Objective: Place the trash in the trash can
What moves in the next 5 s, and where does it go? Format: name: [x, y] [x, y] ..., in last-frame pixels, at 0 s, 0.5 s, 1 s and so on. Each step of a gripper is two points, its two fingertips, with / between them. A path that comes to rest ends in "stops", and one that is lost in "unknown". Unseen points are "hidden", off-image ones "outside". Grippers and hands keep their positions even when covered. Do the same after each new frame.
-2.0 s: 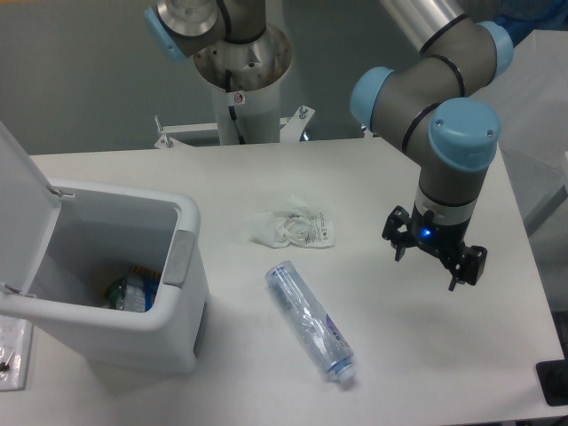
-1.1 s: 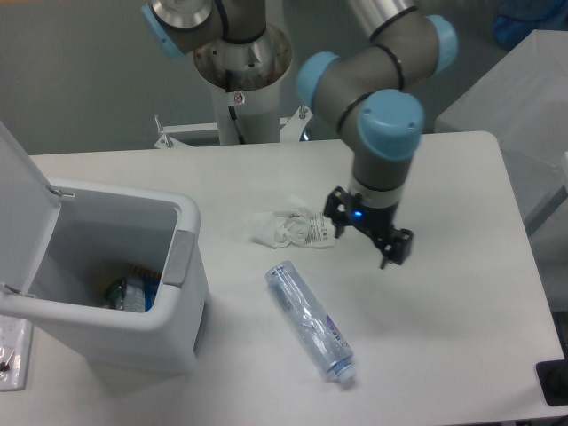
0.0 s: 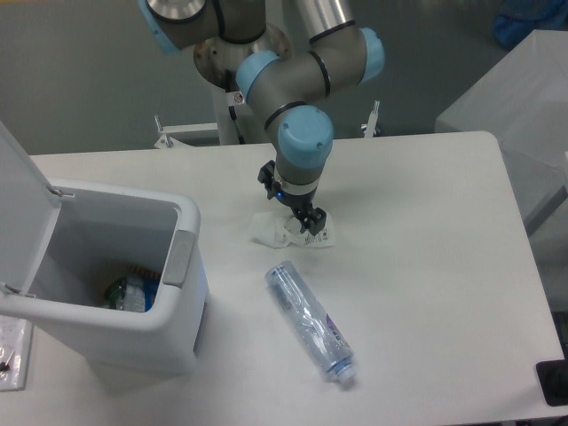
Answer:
crumpled white wrapper: [294, 227] [294, 227] [299, 225] [307, 224] [306, 227] [285, 244] [236, 254] [178, 245] [144, 250] [130, 263] [130, 263]
gripper: [306, 227]/[276, 197] [298, 226]/[269, 195] [287, 220]/[279, 212] [299, 226]/[299, 226] [299, 207]/[299, 207] [275, 228]/[275, 228] [237, 239]/[237, 239] [153, 213]/[153, 213] [144, 224]/[84, 173] [228, 225]/[164, 180] [320, 271]/[258, 239]

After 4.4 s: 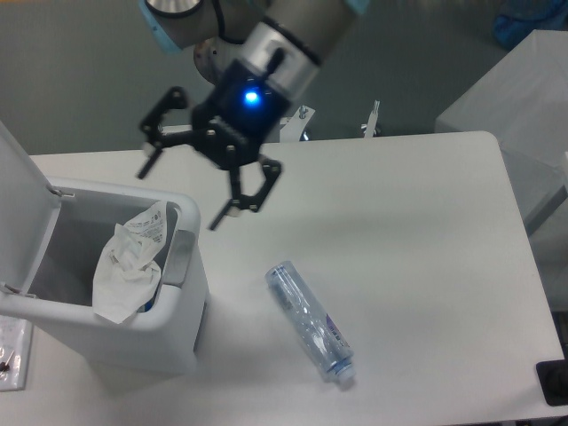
clear plastic bottle: [311, 322] [311, 322] [311, 322] [311, 322] [310, 322] [308, 322] [308, 322] [311, 324] [311, 327] [311, 340] [306, 345]
gripper: [213, 225]/[150, 180] [309, 262]/[246, 227] [391, 321]/[335, 316] [385, 357]/[333, 368] [367, 358]/[316, 370] [358, 348]/[310, 359] [346, 349]/[308, 359] [346, 348]/[310, 358] [343, 350]/[312, 358] [344, 367]/[309, 376] [349, 359]/[307, 368]

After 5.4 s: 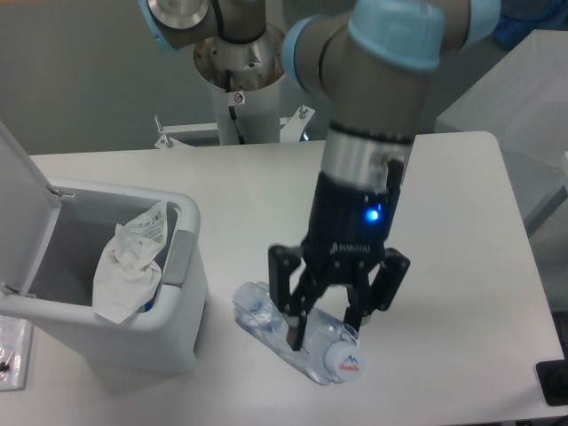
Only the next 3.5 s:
crumpled white wrapper: [130, 263] [130, 263] [129, 264] [127, 274] [125, 284] [129, 280] stops
clear plastic bottle: [297, 333] [234, 297] [182, 277] [149, 271] [141, 279] [144, 281] [149, 281] [149, 281]
gripper: [346, 339]/[297, 340] [284, 303]/[228, 289] [203, 279]/[147, 260] [192, 282]/[140, 265] [180, 294]/[121, 277] [190, 290]/[115, 266] [303, 274]/[227, 256] [381, 245]/[313, 229]

